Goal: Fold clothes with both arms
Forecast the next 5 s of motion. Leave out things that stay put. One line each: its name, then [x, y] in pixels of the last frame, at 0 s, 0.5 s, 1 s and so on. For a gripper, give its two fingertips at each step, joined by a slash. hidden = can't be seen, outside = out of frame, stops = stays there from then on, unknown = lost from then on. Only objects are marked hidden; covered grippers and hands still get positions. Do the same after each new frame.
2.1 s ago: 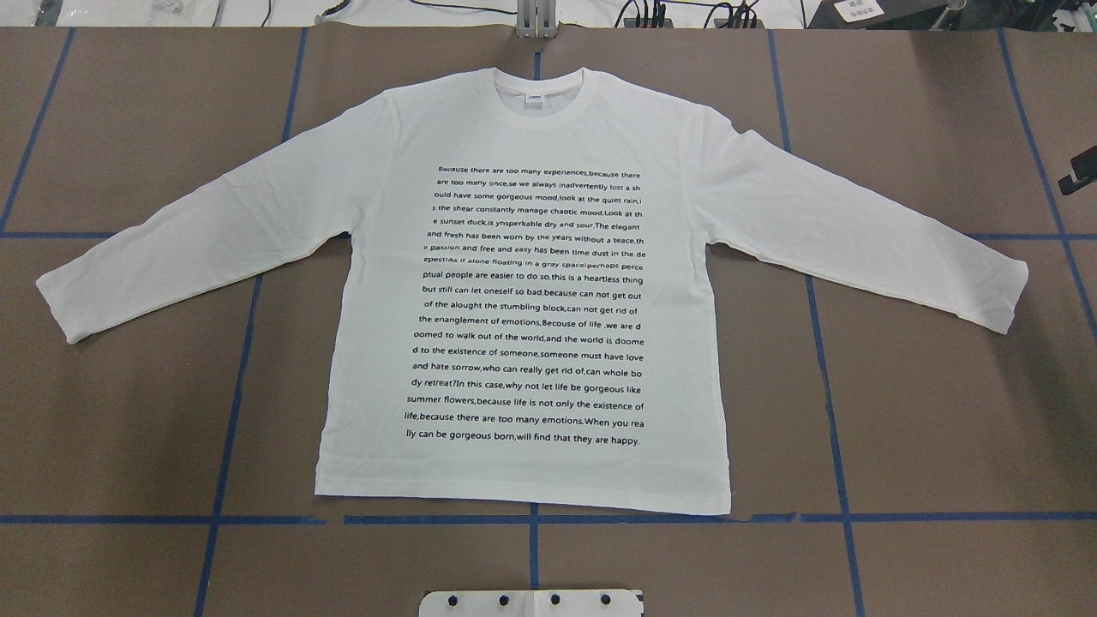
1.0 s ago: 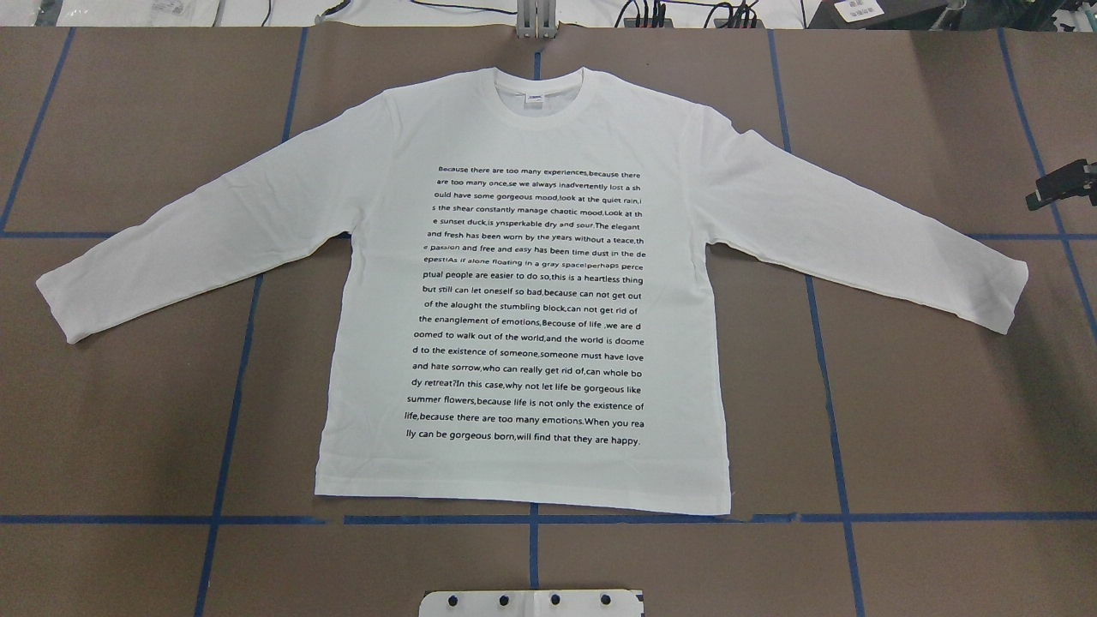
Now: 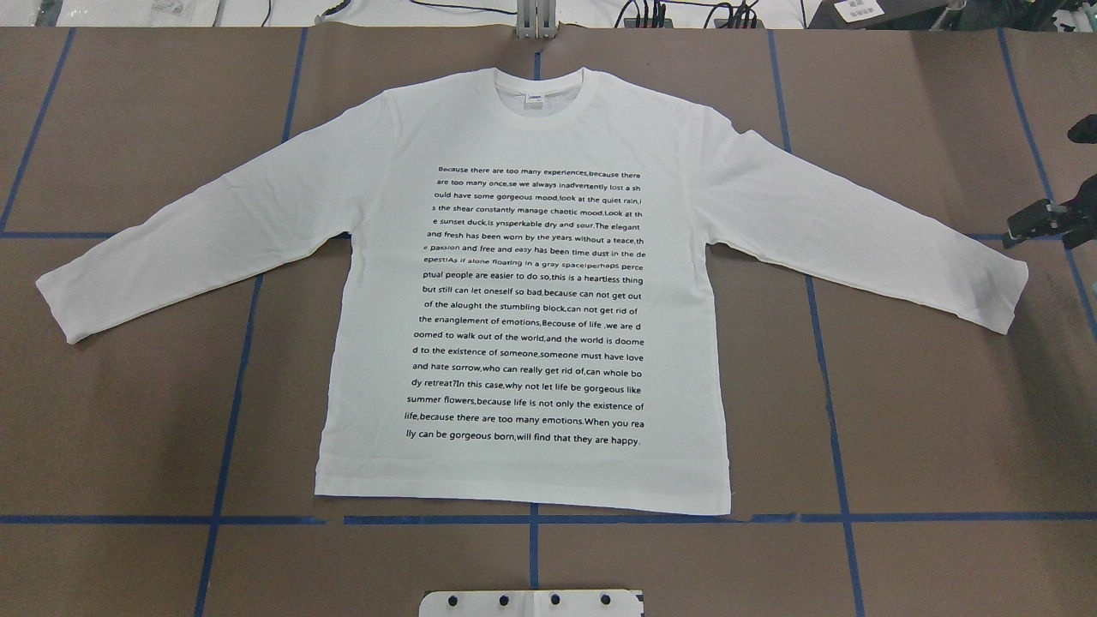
white long-sleeve printed shirt: [531, 281] [531, 281] [531, 281] [531, 281] [531, 281] [529, 280] [518, 280] [498, 282] [484, 285] [474, 288] [473, 288]
robot's right gripper: [1008, 248]/[1063, 249] [1007, 260]/[1056, 261] [1006, 267]/[1051, 269] [1001, 270]/[1036, 272] [996, 266]/[1010, 267] [990, 258]/[991, 258] [883, 200]/[884, 201] [682, 155]/[684, 156] [495, 150]/[496, 151] [383, 199]/[385, 200] [374, 214]/[376, 215]

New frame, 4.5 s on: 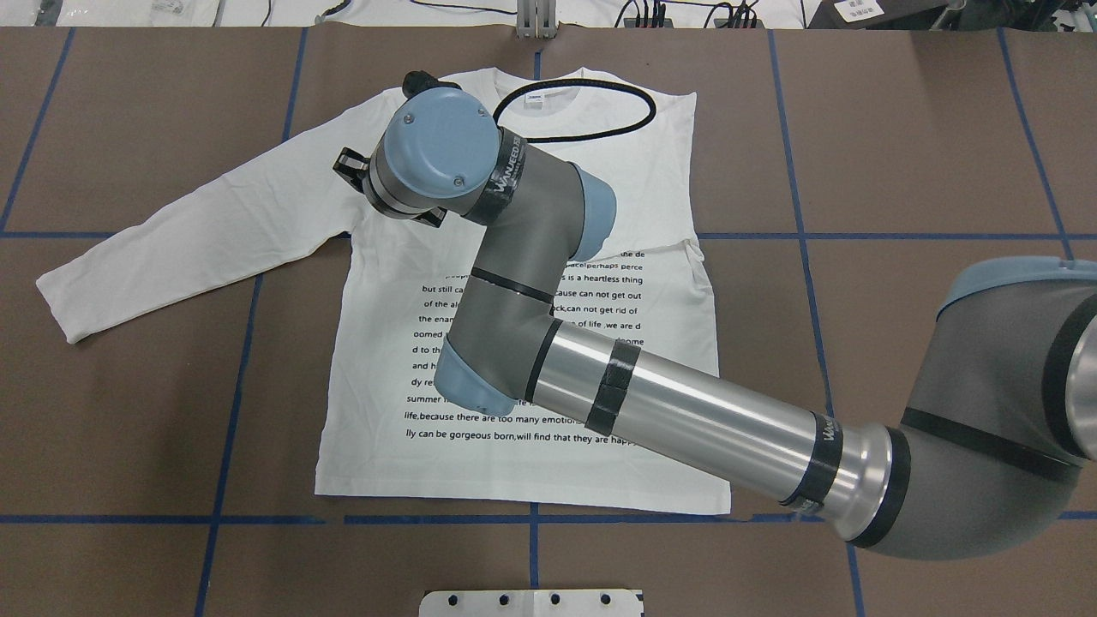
robot's left gripper: outside outside outside outside/[26, 251] [24, 288]/[67, 288] [38, 297]/[71, 297] [40, 299]/[66, 299] [31, 292]/[63, 292] [42, 293]/[51, 293] [63, 275]/[63, 275] [160, 193]/[161, 193]
robot's right gripper: [381, 200]/[383, 201] [374, 214]/[376, 215] [348, 196]/[387, 217] [400, 146]/[459, 186] [517, 138]/[572, 180] [531, 144]/[585, 184] [530, 147]/[585, 188] [531, 150]/[586, 190] [531, 150]/[585, 190] [538, 153]/[592, 194] [626, 160]/[679, 199]

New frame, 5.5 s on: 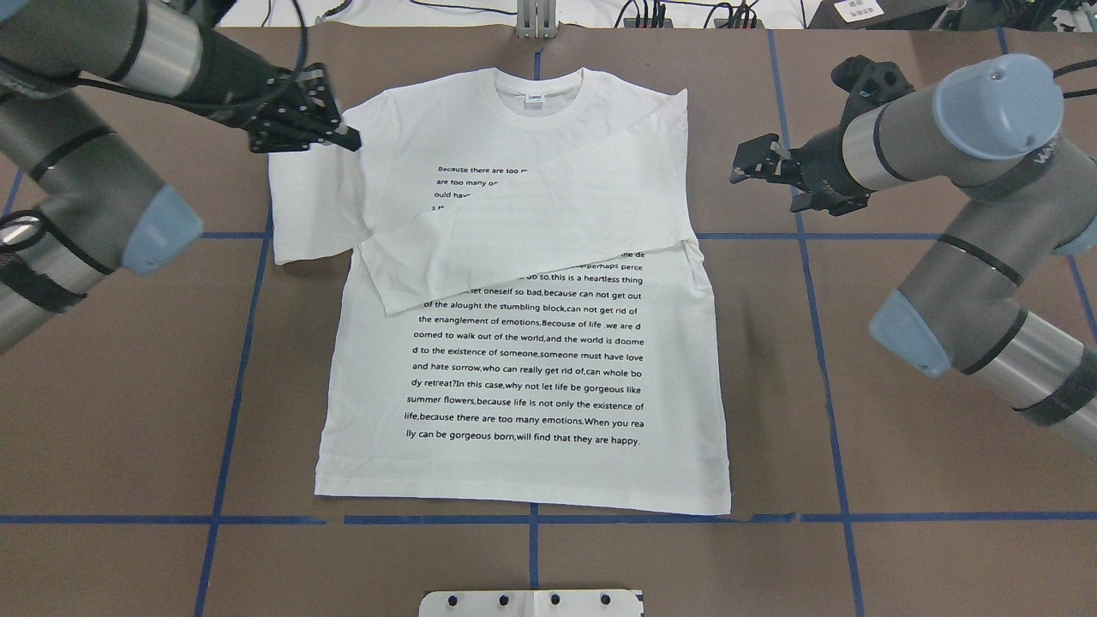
robot's left gripper: [355, 145]/[356, 144] [572, 150]/[572, 149] [684, 223]/[684, 223] [691, 235]/[691, 235] [676, 245]/[705, 226] [572, 285]/[626, 252] [458, 314]/[517, 290] [438, 315]/[498, 292] stops
robot's right gripper: [732, 177]/[787, 204] [805, 188]/[863, 207] [812, 185]/[870, 204] [814, 185]/[872, 204] [806, 188]/[864, 208] [704, 268]/[759, 298] [638, 422]/[696, 456] [664, 479]/[717, 516] [694, 494]/[742, 529] [700, 503]/[739, 531] [710, 514]/[731, 528]

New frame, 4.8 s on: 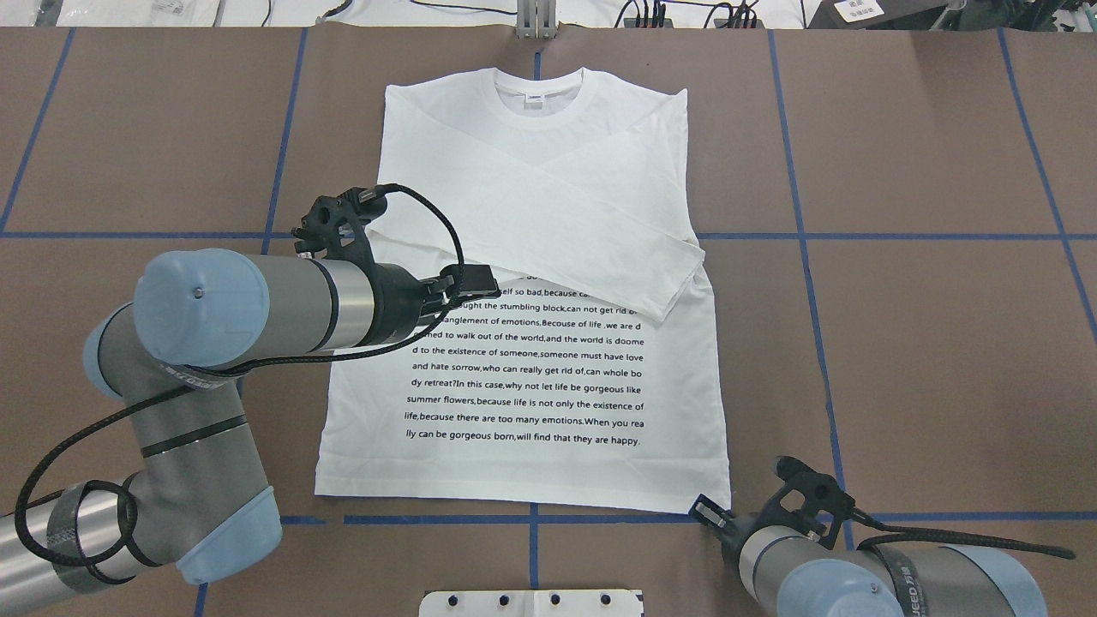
robot's left gripper: [436, 312]/[496, 288] [434, 318]/[492, 293] [429, 327]/[486, 300] [427, 328]/[485, 300] [426, 328]/[483, 300] [424, 329]/[481, 302] [420, 331]/[477, 304] [420, 331]/[477, 304] [416, 334]/[473, 307] [404, 342]/[461, 315] [388, 393]/[449, 369]
robot's right gripper: [708, 511]/[732, 528] [714, 516]/[727, 525] [721, 519]/[722, 519] [729, 519]/[730, 519] [715, 508]/[745, 529] [711, 512]/[742, 533] [714, 517]/[732, 530] stops

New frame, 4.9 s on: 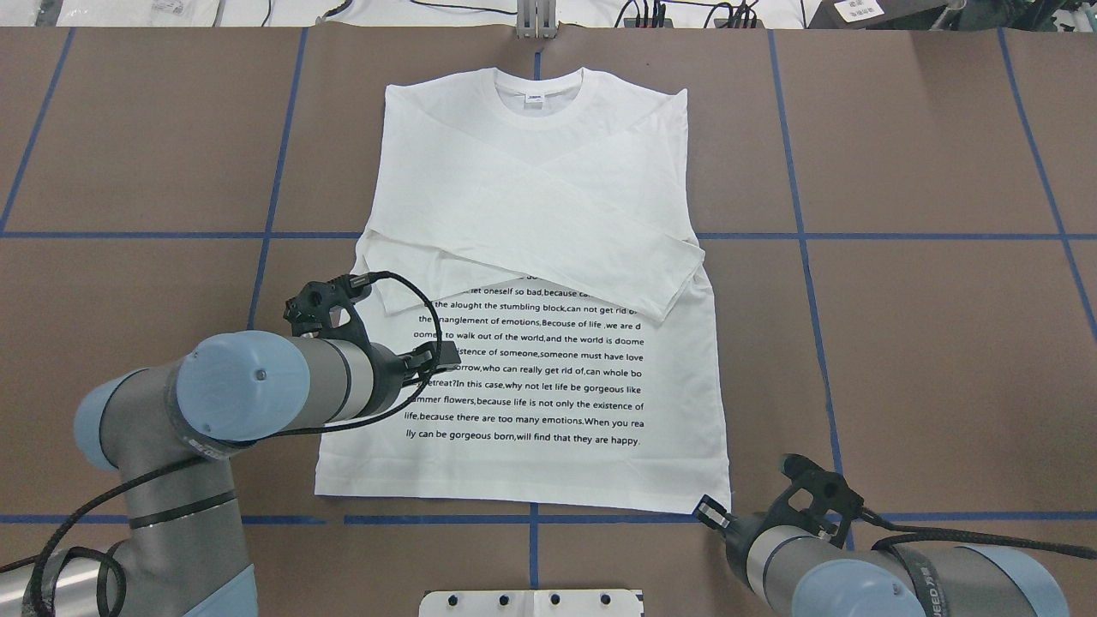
robot's left gripper: [389, 385]/[450, 360] [377, 424]/[441, 400] [372, 428]/[437, 404] [374, 428]/[438, 404] [374, 429]/[439, 404] [375, 429]/[440, 403] [375, 429]/[440, 403] [335, 456]/[401, 434] [290, 499]/[359, 483] [294, 501]/[352, 488] [299, 498]/[346, 487]
robot's right gripper: [720, 519]/[720, 519] [723, 521]/[723, 521] [722, 513]/[730, 519] [699, 500]/[744, 530] [698, 502]/[738, 529] [718, 514]/[718, 514] stops

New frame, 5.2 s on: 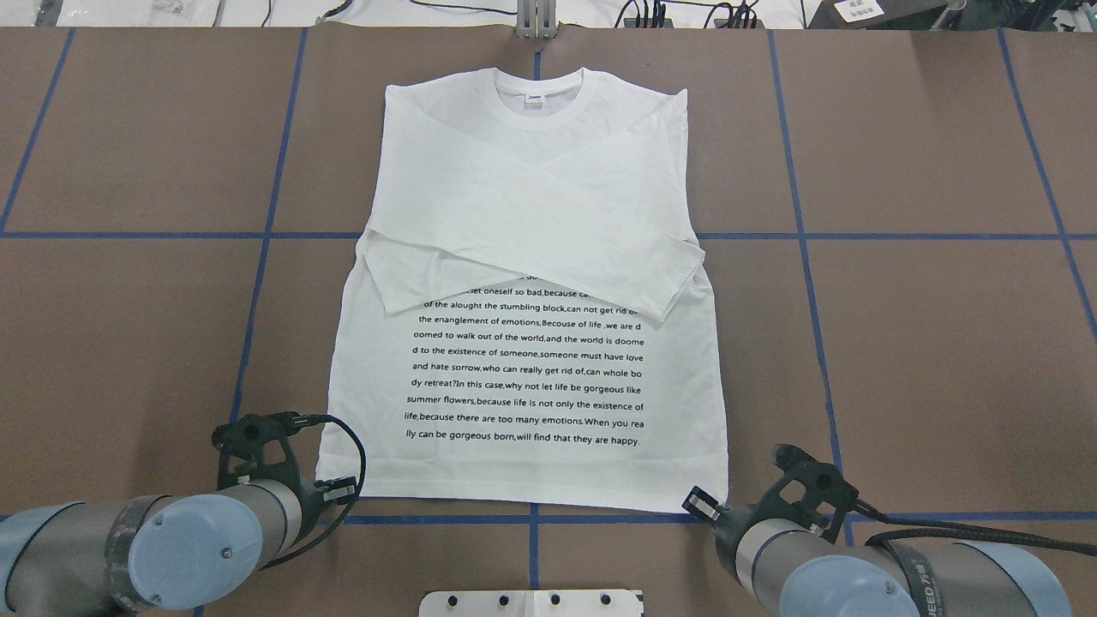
white long-sleeve printed shirt: [530, 298] [530, 298] [529, 302] [526, 344] [534, 369] [538, 374] [540, 374] [535, 296] [533, 255] [535, 245] [536, 239]
robot's left gripper: [304, 493]/[340, 485] [322, 483]/[323, 483] [323, 483]/[323, 482] [321, 543]/[321, 543] [328, 580]/[328, 579] [331, 576]/[331, 576] [354, 489]/[354, 489] [342, 323]/[342, 322] [339, 195]/[339, 195] [362, 173]/[362, 173] [367, 170]/[367, 170]
robot's right gripper: [712, 511]/[713, 511] [713, 511]/[713, 511] [708, 521]/[708, 521] [707, 588]/[708, 588] [744, 604]/[744, 604] [761, 599]/[762, 599] [762, 519]/[762, 519] [721, 357]/[721, 357] [727, 204]/[727, 204] [704, 147]/[704, 147] [693, 139]/[693, 139]

